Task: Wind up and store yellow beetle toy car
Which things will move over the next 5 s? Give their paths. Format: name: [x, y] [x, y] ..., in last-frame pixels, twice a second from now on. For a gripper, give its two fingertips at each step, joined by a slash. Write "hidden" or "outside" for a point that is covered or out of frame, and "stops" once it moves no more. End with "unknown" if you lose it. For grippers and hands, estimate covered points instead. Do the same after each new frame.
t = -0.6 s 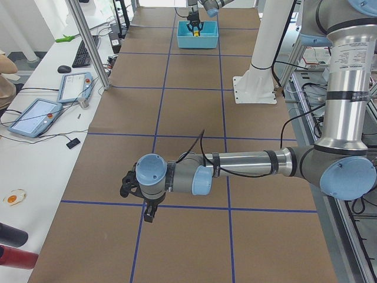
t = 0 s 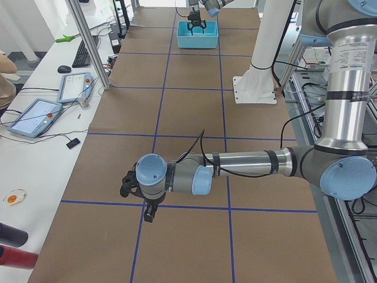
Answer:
robot's right gripper: [203, 35]/[193, 36] [201, 26]/[190, 26] [194, 16]/[184, 14] [187, 11]/[180, 7] [185, 5]/[182, 2] [184, 4]/[182, 0] [187, 5]/[187, 1] [186, 5]/[186, 1] [182, 3]/outside [185, 3]/outside [186, 3]/outside

